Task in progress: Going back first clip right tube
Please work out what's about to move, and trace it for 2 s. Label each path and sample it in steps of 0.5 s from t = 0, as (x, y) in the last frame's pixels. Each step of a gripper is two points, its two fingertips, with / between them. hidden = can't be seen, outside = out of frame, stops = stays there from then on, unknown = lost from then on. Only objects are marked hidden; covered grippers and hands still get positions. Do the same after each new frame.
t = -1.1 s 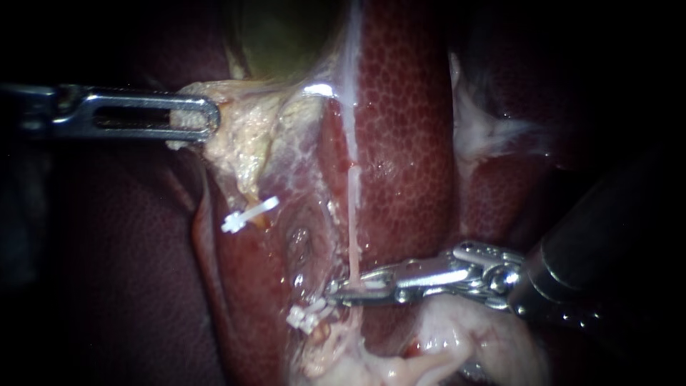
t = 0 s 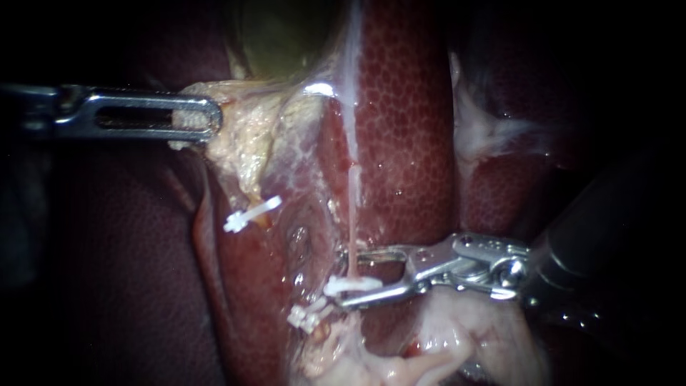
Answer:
gallbladder with pale neck tissue: (267, 86) (269, 86) (274, 86) (286, 84) (293, 84)
white surgical clip: (251, 214) (255, 216) (267, 220) (296, 222) (313, 223)
left gripper: (220, 120)/(217, 114) (225, 122)/(222, 115) (239, 125)/(236, 119) (283, 146)/(280, 138) (310, 158)/(307, 150)
right gripper: (338, 255)/(340, 303) (375, 225)/(379, 282) (413, 183)/(416, 251) stops

